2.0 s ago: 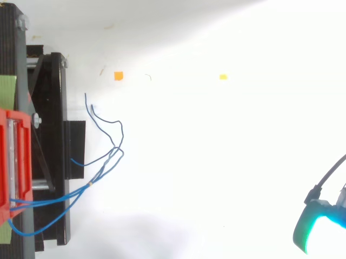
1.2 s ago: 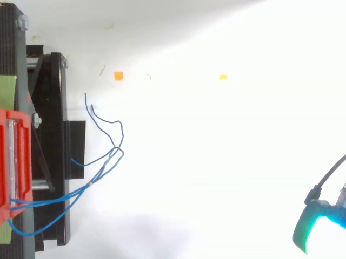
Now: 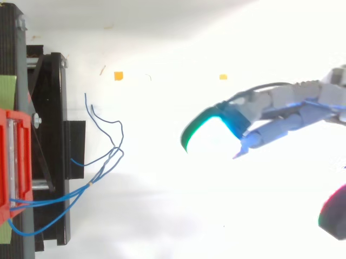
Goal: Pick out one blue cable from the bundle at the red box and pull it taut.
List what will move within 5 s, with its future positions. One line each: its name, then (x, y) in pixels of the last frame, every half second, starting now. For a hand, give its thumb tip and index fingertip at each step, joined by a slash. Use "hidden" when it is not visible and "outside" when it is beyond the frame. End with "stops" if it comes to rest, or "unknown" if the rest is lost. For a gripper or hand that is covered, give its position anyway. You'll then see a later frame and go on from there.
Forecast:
bundle of blue cables: (86, 181) (86, 181) (86, 181) (86, 181) (86, 181) (87, 185) (85, 194) (86, 197) (88, 200) stops
robot hand with glowing fingertips: (317, 227)/(195, 158) (241, 196)/(145, 139) (156, 202)/(86, 159) (136, 208)/(70, 172) (115, 214)/(54, 185) (104, 226)/(47, 202) (105, 238)/(54, 218) (101, 238)/(59, 223) (103, 239)/(65, 225) (104, 235)/(71, 223) (103, 232)/(78, 223)

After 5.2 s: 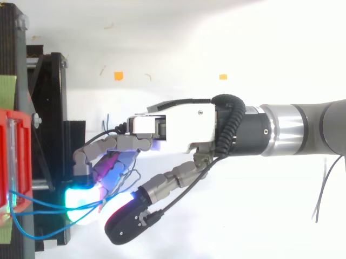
bundle of blue cables: (90, 201) (90, 201) (88, 198) (86, 195) (84, 192) (93, 187) (100, 182) (104, 180) (110, 179) stops
robot hand with glowing fingertips: (102, 231)/(81, 223) (99, 224)/(85, 225) (94, 220)/(81, 224) (88, 217)/(77, 222) (82, 213)/(73, 221) (98, 206)/(93, 214) (110, 196)/(107, 203) (117, 199)/(112, 199) (126, 210)/(115, 200) (129, 213)/(117, 199) (126, 209)/(118, 200)

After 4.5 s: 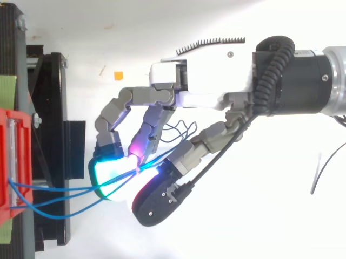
robot hand with glowing fingertips: (129, 213)/(117, 199) (126, 209)/(118, 200) (123, 206)/(119, 200) (124, 208)/(120, 201) (126, 209)/(121, 201) (117, 195)/(121, 201) (120, 206)/(122, 201) (127, 213)/(125, 199) (132, 217)/(126, 198) (131, 216)/(124, 199) (124, 208)/(123, 200)

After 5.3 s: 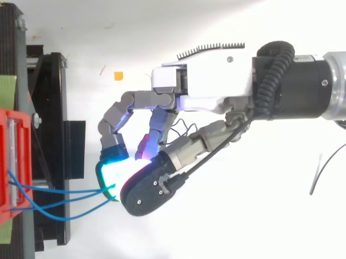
robot hand with glowing fingertips: (119, 199)/(123, 200) (122, 205)/(125, 199) (123, 205)/(127, 196) (126, 207)/(128, 195) (125, 205)/(127, 195) (121, 201)/(124, 196) (118, 197)/(122, 197) (116, 197)/(120, 198) (115, 198)/(118, 199) (115, 199)/(117, 200) (114, 200)/(116, 201)

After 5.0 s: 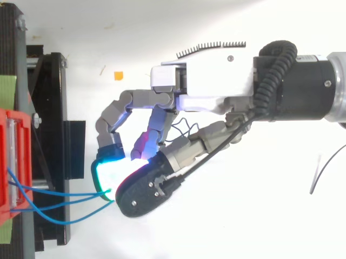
robot hand with glowing fingertips: (114, 200)/(116, 201) (114, 201)/(116, 203) (117, 205)/(119, 202) (124, 215)/(119, 202) (125, 217)/(119, 202) (124, 215)/(119, 202) (123, 214)/(119, 203) (124, 215)/(118, 203) (121, 213)/(115, 205) (119, 211)/(115, 205) (120, 214)/(116, 203)

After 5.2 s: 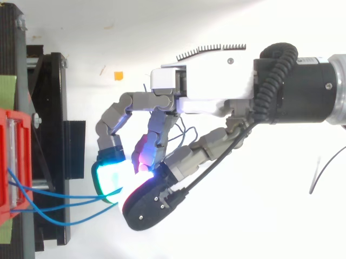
robot hand with glowing fingertips: (121, 215)/(117, 203) (123, 220)/(121, 202) (130, 226)/(123, 201) (132, 225)/(122, 200) (128, 222)/(117, 203) (123, 219)/(113, 205) (120, 214)/(111, 206) (117, 209)/(111, 205) (116, 206)/(111, 205) (117, 208)/(113, 205) (119, 210)/(114, 205)

